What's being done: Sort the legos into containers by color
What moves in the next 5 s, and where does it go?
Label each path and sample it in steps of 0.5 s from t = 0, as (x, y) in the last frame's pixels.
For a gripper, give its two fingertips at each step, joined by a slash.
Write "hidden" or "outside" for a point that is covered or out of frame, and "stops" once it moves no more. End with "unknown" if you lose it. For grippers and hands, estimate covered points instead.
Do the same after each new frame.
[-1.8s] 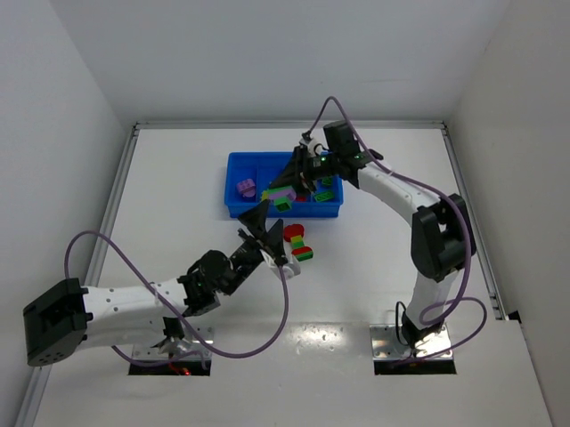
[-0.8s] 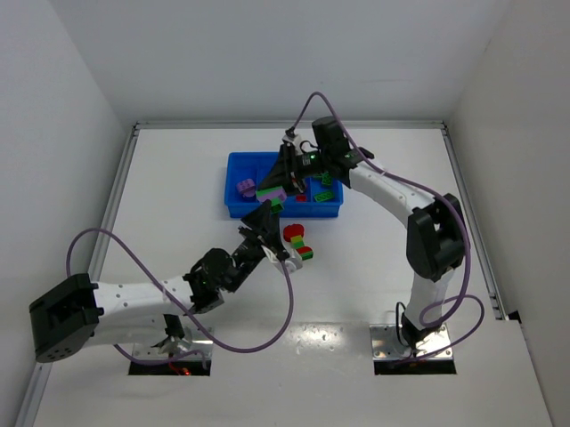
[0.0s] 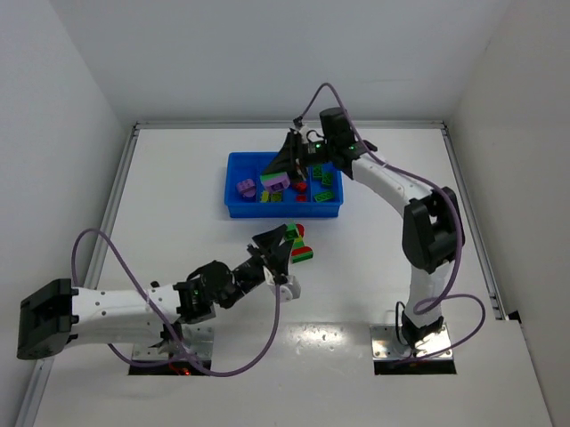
purple rounded brick: (276, 182) (372, 161) (405, 179) (409, 184) (387, 181) (351, 173) (340, 165) (337, 166) (336, 182) (335, 190) (324, 191)
small green brick: (290, 232) hidden hidden (323, 189) (317, 188) (317, 188) (317, 188) (317, 188) hidden hidden hidden
small green brick: (278, 175) (375, 154) (408, 174) (412, 179) (390, 175) (353, 167) (343, 159) (339, 158) (358, 150) (380, 153) (349, 182)
small green brick: (266, 178) (366, 153) (399, 172) (403, 177) (380, 174) (343, 166) (333, 158) (329, 159) (329, 174) (329, 180) (317, 181)
robot's left gripper: (288, 228)/(294, 239) (314, 192)/(321, 203) (338, 148)/(346, 154) (316, 173)/(333, 182) (332, 171)/(341, 170) (333, 182)/(329, 171) (335, 179)/(332, 172) (335, 175)/(333, 172) (335, 187)/(333, 183) (337, 198)/(335, 198) (314, 190)/(317, 197)
robot's right gripper: (264, 175)/(267, 181) (367, 144)/(372, 149) (400, 167)/(408, 170) (404, 170)/(412, 174) (380, 169)/(385, 171) (342, 161)/(345, 162) (331, 153)/(334, 155) (327, 152)/(331, 156) (339, 146)/(342, 150) (382, 145)/(386, 149) (343, 181)/(350, 181)

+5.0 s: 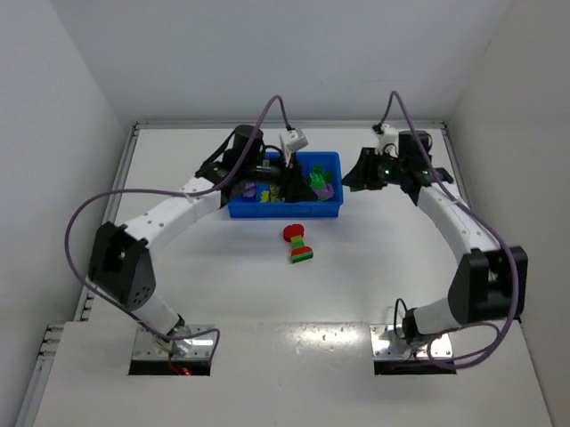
purple rounded brick: (323, 191) (286, 193) (283, 198) (288, 203) (296, 200) (296, 206) (292, 216) (275, 220) (248, 183) (247, 186) (246, 189)
small green brick: (348, 182) (325, 173) (318, 181) (318, 183) hidden hidden hidden (318, 183) stops
small green brick: (317, 181) (280, 183) (278, 189) (284, 194) (291, 190) (292, 190) (294, 185) (319, 150) (327, 157) (328, 164) (327, 172)
robot's left gripper: (314, 190)/(317, 197) (277, 192)/(282, 199) (274, 197)/(279, 204) (281, 207)/(283, 214) (289, 200)/(290, 207) (291, 203)/(292, 210) (291, 208)/(291, 215) (272, 226)/(275, 232) (236, 175)/(246, 178) (236, 164)/(249, 167) (227, 157)/(253, 161)
robot's right gripper: (343, 181)/(350, 181) (322, 167)/(328, 167) (308, 163)/(321, 162) (311, 161)/(316, 154) (299, 194)/(293, 188) (290, 200)/(287, 193) (289, 202)/(288, 197) (315, 152)/(316, 149) (323, 160)/(327, 158) (325, 164)/(330, 161) (321, 174)/(326, 172)

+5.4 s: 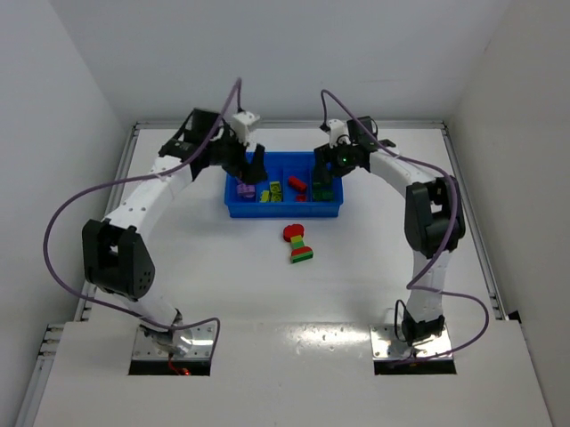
red curved brick: (301, 252) (301, 252) (301, 252) (301, 252) (304, 250) (306, 247) (303, 245) (309, 236) (310, 224) (312, 218) (316, 217)
flat green plate brick: (302, 257) (302, 257) (302, 257) (302, 257) (305, 255) (307, 251) (305, 250) (315, 237) (315, 224) (317, 217) (321, 216)
robot's left gripper: (248, 163)/(268, 179) (272, 218)/(270, 244) (301, 227)/(282, 246) (299, 239)/(277, 251) (302, 243)/(281, 255) (309, 239)/(289, 249) (304, 243)/(295, 248) (308, 213)/(307, 225) (297, 221)/(301, 231) (304, 216)/(309, 227) (307, 216)/(311, 227)
robot's right gripper: (314, 179)/(329, 172) (341, 168)/(358, 159) (384, 198)/(404, 192) (400, 207)/(421, 204) (404, 211)/(425, 210) (408, 211)/(429, 211) (407, 212)/(426, 213) (367, 216)/(374, 215) (334, 197)/(337, 201) (327, 201)/(329, 208) (319, 206)/(322, 213)

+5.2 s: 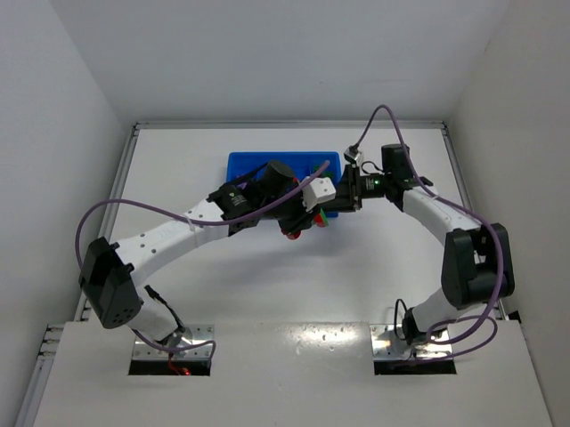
red round brick: (292, 230) (286, 230) (271, 232) (258, 255) (258, 258) (263, 257) stops
red curved brick: (318, 217) (323, 200) (334, 167) (338, 173) (349, 180) (342, 186) (323, 195) (316, 196) (313, 195) (292, 204) (262, 168)
flat green plate brick: (323, 215) (329, 199) (340, 167) (344, 173) (355, 180) (348, 186) (329, 193) (322, 195) (323, 190) (339, 164) (331, 176)
robot's left gripper: (306, 216)/(311, 226) (302, 217)/(306, 228) (283, 215)/(289, 224) (271, 246)/(277, 254) (273, 243)/(285, 260) (294, 190)/(299, 200) (303, 199)/(305, 201) (312, 195)/(312, 199) (312, 198)/(312, 199) (283, 200)/(286, 201) (254, 169)/(261, 173)
robot's right gripper: (319, 208)/(320, 210) (325, 194)/(326, 197) (340, 161)/(341, 164) (344, 168)/(345, 171) (358, 175)/(359, 177) (343, 182)/(344, 183) (327, 189)/(327, 190) (318, 190)/(318, 190) (319, 186)/(319, 186) (333, 158)/(335, 159) (328, 173)/(333, 172)

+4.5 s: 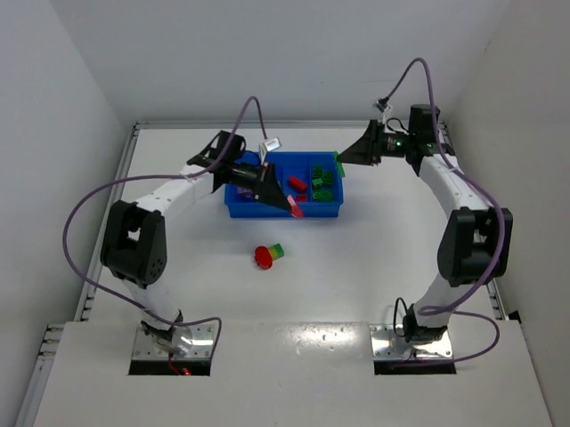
red round brick: (263, 257) (263, 257) (263, 257) (263, 257) (263, 257) (263, 257) (263, 257) (263, 257) (263, 258) (264, 251) (269, 227)
small lime brick: (273, 253) (273, 253) (273, 253) (273, 253) (273, 253) (273, 253) (273, 253) (273, 253) (273, 254) (274, 247) (279, 226)
small green brick: (279, 251) (279, 251) (279, 251) (279, 251) (279, 251) (279, 251) (279, 251) (279, 251) (279, 253) (281, 246) (286, 225)
red curved brick: (294, 206) (263, 169) (271, 173) (290, 169) (300, 174) (303, 181) stops
flat green plate brick: (339, 164) (332, 176) (328, 183) (328, 186) (328, 187) (328, 187) (328, 187) (328, 187) (328, 187) (328, 187) hidden
robot's left gripper: (289, 207)/(291, 208) (256, 170)/(263, 173) (257, 173)/(265, 176) (287, 164)/(294, 167) (287, 157)/(305, 165) (222, 137)/(240, 138) (185, 175)/(203, 178) (180, 184)/(198, 186) (183, 187)/(200, 188) (193, 195)/(206, 196) (237, 234)/(241, 234)
robot's right gripper: (337, 160)/(338, 161) (327, 171)/(332, 170) (316, 171)/(336, 168) (350, 154)/(377, 148) (360, 191)/(384, 181) (329, 245)/(329, 220) (290, 256)/(283, 237) (283, 262)/(274, 244) (282, 267)/(274, 250) (279, 257)/(277, 250) (283, 222)/(282, 213)

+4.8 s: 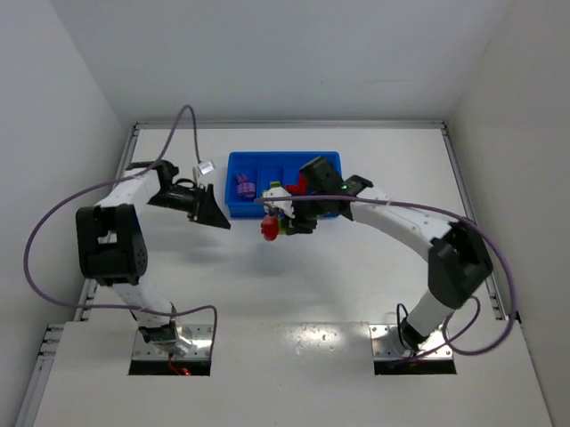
red round brick: (269, 228) (268, 227) (267, 226) (250, 224) (235, 213) (228, 199) (238, 197) (253, 200) (255, 197) stops
small lime brick: (280, 226) (278, 225) (277, 224) (261, 222) (244, 209) (235, 193) (246, 192) (263, 196) (266, 193) stops
small green brick: (286, 225) (285, 224) (284, 223) hidden hidden (324, 175) (323, 173) stops
robot's left gripper: (224, 225)/(231, 226) (252, 218)/(253, 222) (265, 226)/(266, 228) (252, 232)/(253, 233) (231, 203)/(238, 208) (220, 193)/(229, 198) (235, 199)/(241, 204) (252, 198)/(255, 202) (255, 198)/(258, 202) (256, 191)/(259, 195) (254, 192)/(257, 196)
robot's right gripper: (285, 234)/(284, 225) (285, 228)/(285, 219) (281, 231)/(280, 222) (300, 227)/(300, 217) (316, 203)/(320, 196) (321, 178)/(328, 174) (294, 172)/(304, 163) (273, 189)/(267, 183) (269, 195)/(262, 189) (267, 197)/(262, 194) (266, 196)/(265, 194)

